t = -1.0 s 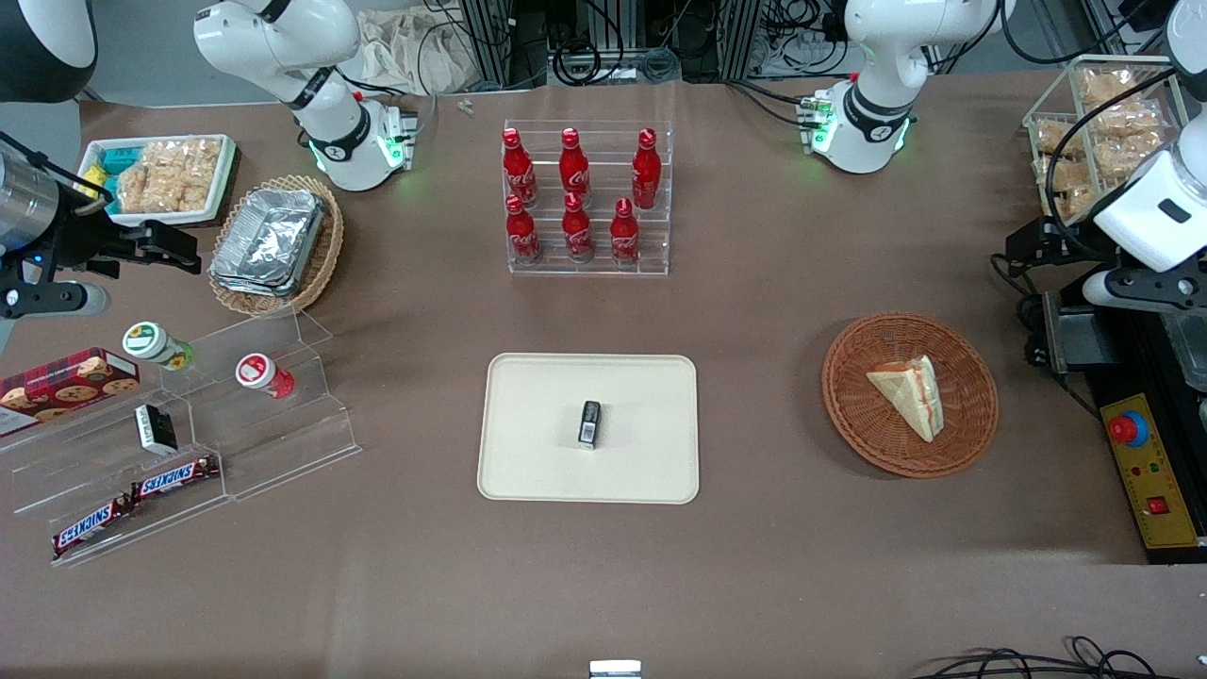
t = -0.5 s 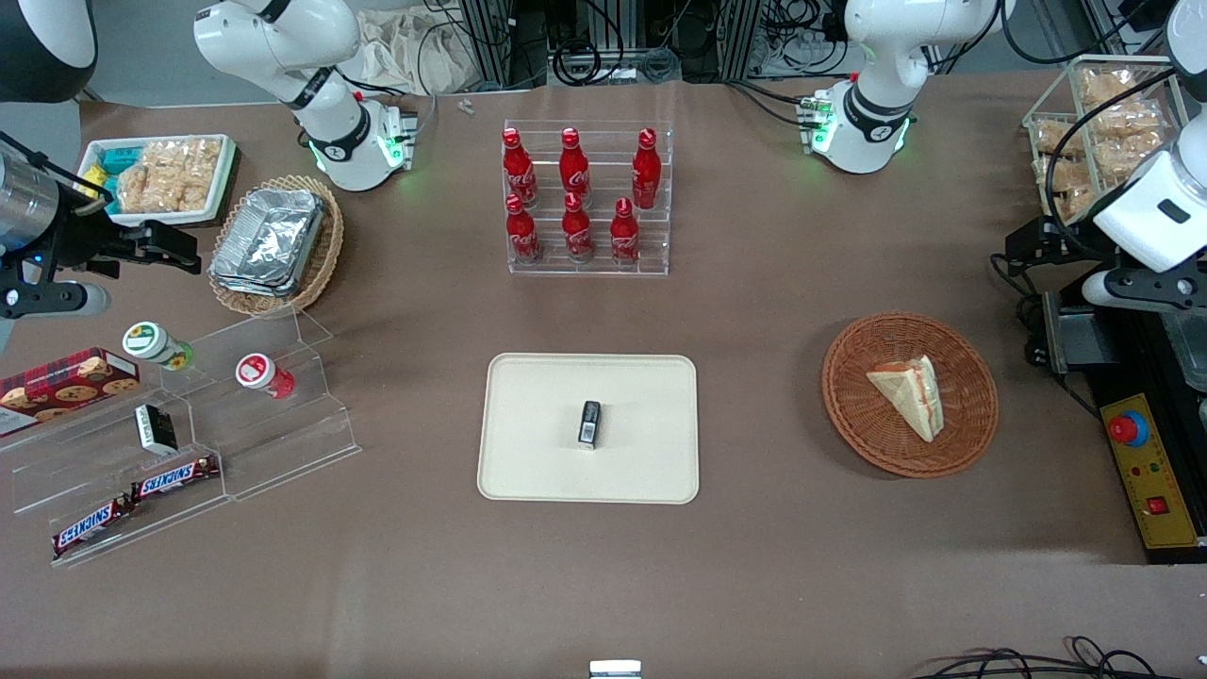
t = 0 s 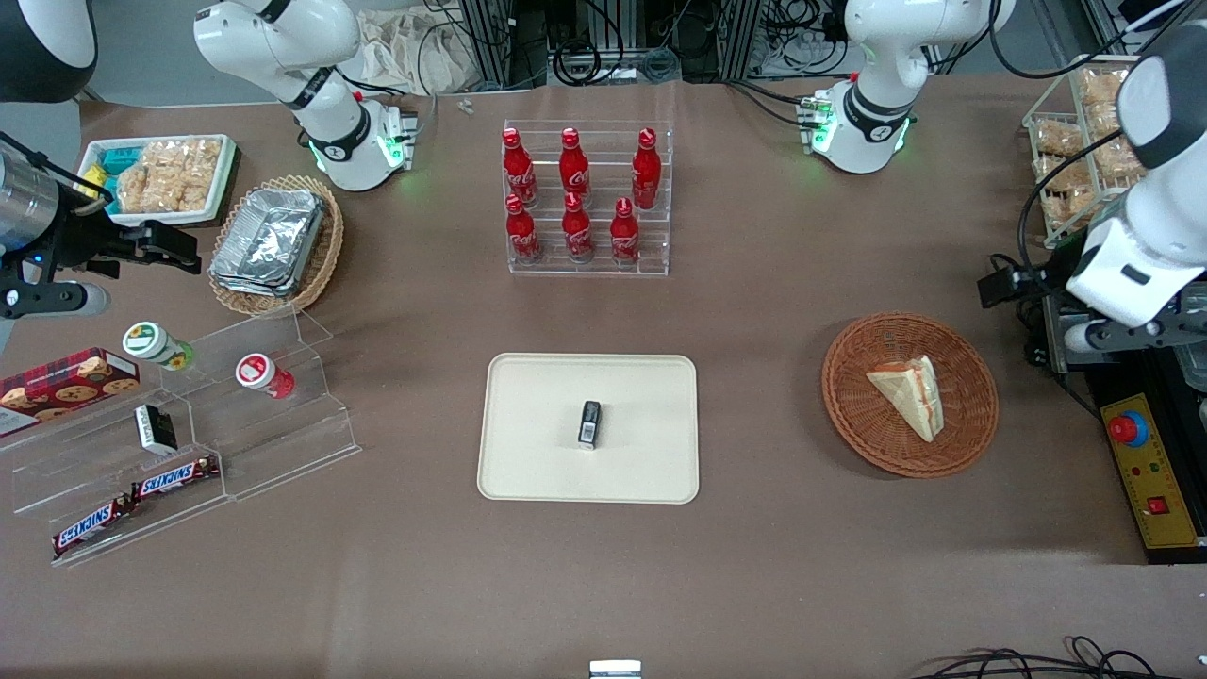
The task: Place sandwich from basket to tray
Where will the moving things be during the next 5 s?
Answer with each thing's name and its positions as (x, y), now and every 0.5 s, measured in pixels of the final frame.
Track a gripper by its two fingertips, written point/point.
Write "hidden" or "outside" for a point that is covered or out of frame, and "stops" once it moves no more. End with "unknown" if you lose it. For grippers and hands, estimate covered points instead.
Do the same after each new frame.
wrapped triangular sandwich: (911, 394) (911, 394) (911, 394) (911, 395) (913, 399) (914, 398) (911, 375) (907, 352) (821, 387) (730, 425) (666, 452)
gripper: (986, 313)/(1056, 305) (951, 370)/(1004, 346) (916, 402)/(958, 375) (898, 392)/(939, 366) (891, 395)/(925, 371) (905, 397)/(919, 387) (943, 364)/(954, 357) (903, 338)/(917, 332) (763, 366)/(777, 365) (680, 417)/(692, 417) (655, 439)/(667, 439)

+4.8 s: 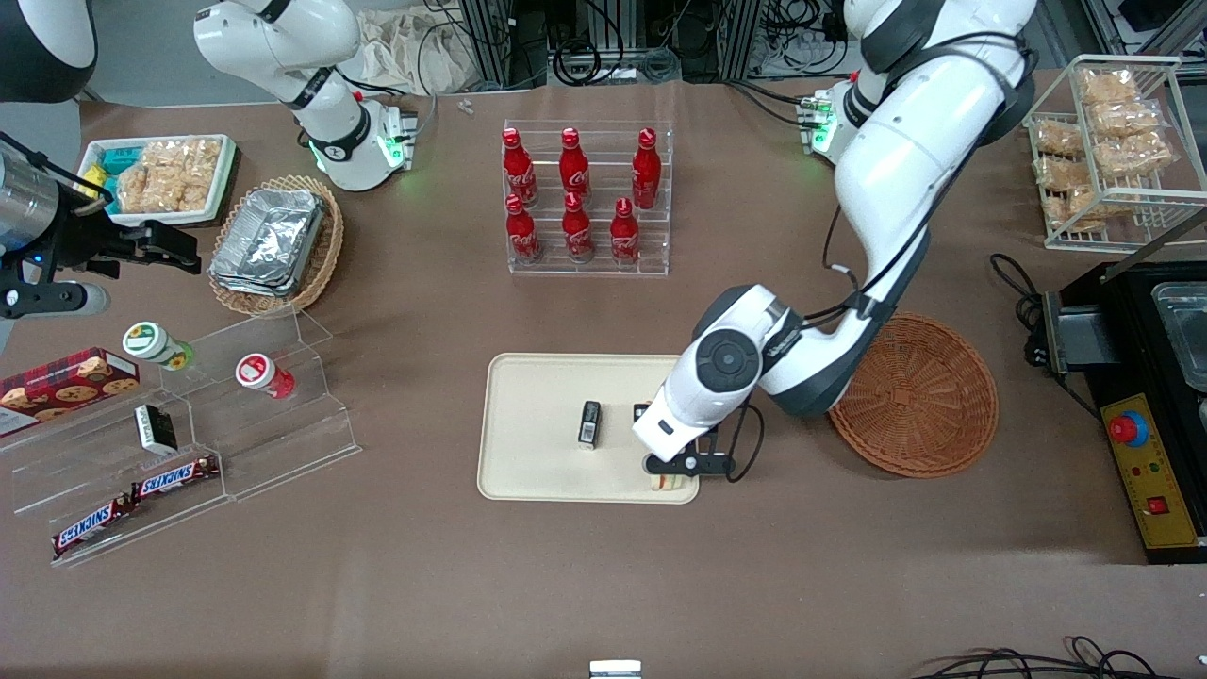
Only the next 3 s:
gripper: (659, 432)/(671, 432) (648, 445)/(664, 445) (632, 454)/(684, 452) (710, 444)/(772, 430) (831, 405)/(900, 390) (937, 347)/(1010, 344) (958, 339)/(1033, 344)

